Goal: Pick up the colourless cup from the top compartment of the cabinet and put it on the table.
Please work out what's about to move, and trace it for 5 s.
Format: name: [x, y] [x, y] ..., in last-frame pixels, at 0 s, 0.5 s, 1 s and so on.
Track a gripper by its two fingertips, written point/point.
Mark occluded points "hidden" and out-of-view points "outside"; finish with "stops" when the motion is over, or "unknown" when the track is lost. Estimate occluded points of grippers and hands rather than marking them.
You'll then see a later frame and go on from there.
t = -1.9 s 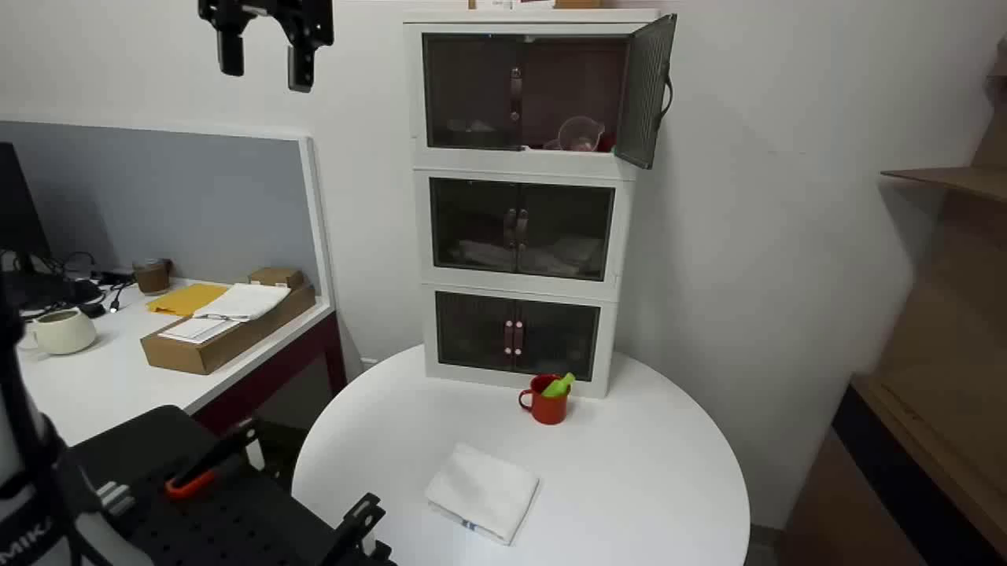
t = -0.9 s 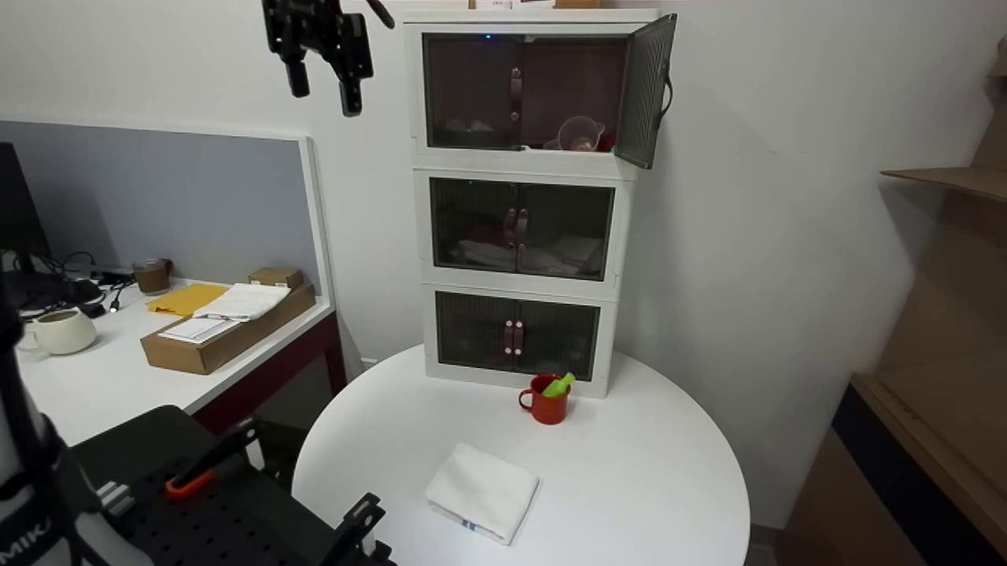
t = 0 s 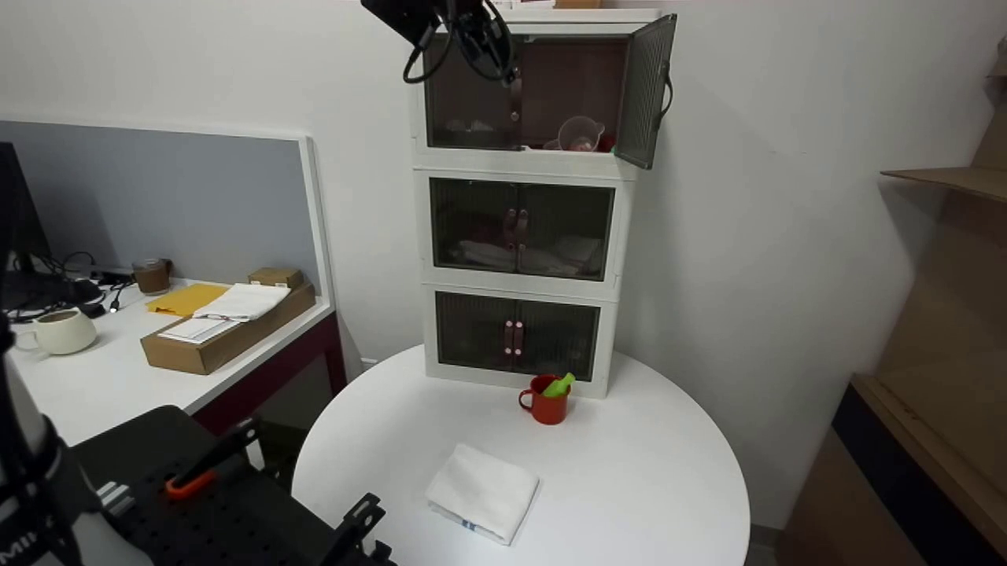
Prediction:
clear plastic measuring cup: [577, 137] [577, 137] [577, 137] [577, 137] [577, 137] [577, 137] [577, 137] [575, 135] [562, 121] [545, 93] [536, 91]
dark translucent cabinet door: [472, 93] [472, 93] [472, 93] [472, 93] [472, 93] [472, 93] [472, 93] [472, 93] [472, 93] [465, 94] [439, 93]
gripper: [510, 80]/[477, 57] [542, 90]/[512, 65] [569, 104]/[543, 76] [584, 114]/[560, 86] [584, 115]/[562, 85] [578, 124]/[559, 94] [582, 133]/[566, 109] [570, 128]/[565, 121] [552, 109]/[551, 108] [538, 80]/[537, 79] [522, 71]/[521, 70]

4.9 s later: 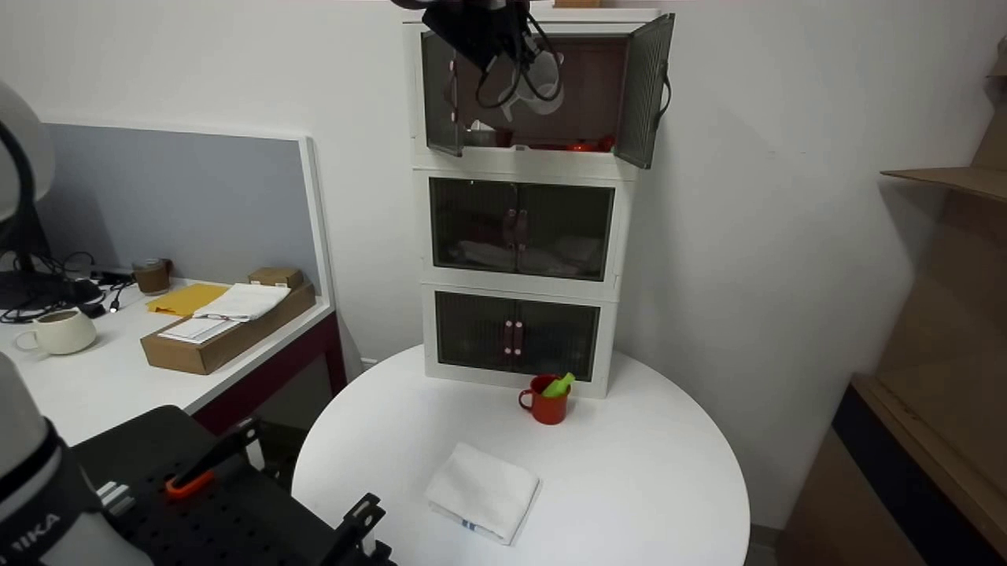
clear plastic measuring cup: [537, 85] [528, 135] [502, 254] [495, 343] [538, 369] [579, 393] [605, 429] [602, 462] [600, 488] stops
dark translucent cabinet door: [442, 94] [419, 88] hidden [404, 85] [399, 85] [396, 85] [396, 85] [396, 85] hidden hidden [396, 85]
gripper: [523, 70]/[522, 69] [516, 120]/[515, 119] [485, 234]/[484, 234] [480, 331]/[480, 330] [518, 347]/[517, 346] [585, 367]/[584, 366] [593, 415]/[592, 414] [588, 445]/[587, 444] [585, 468]/[584, 467] [607, 475]/[585, 459] [628, 395]/[589, 372]

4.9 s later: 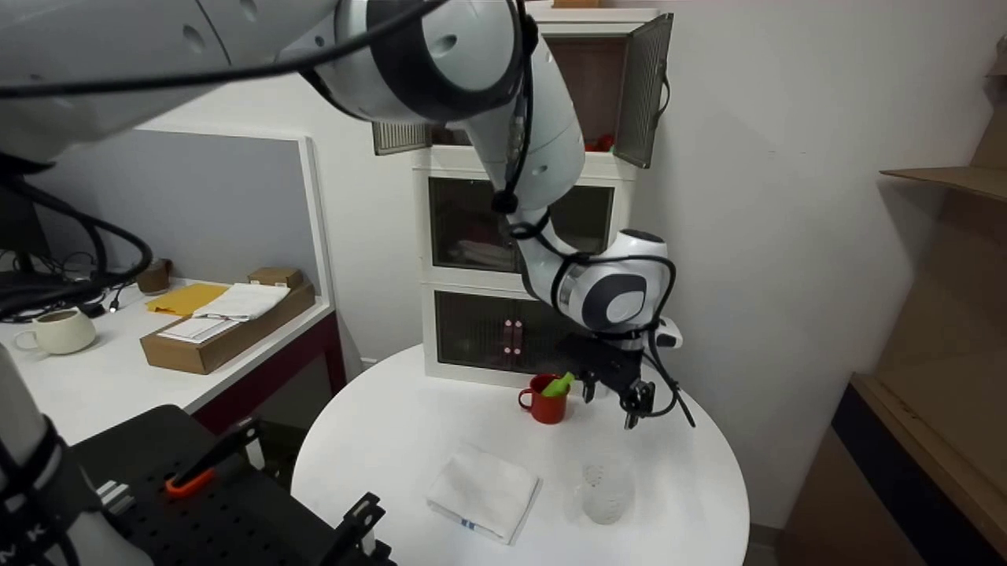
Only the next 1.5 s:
gripper: [628, 425]/[590, 402] [597, 320]/[558, 295] [565, 219]/[518, 193] [538, 111]/[480, 93]

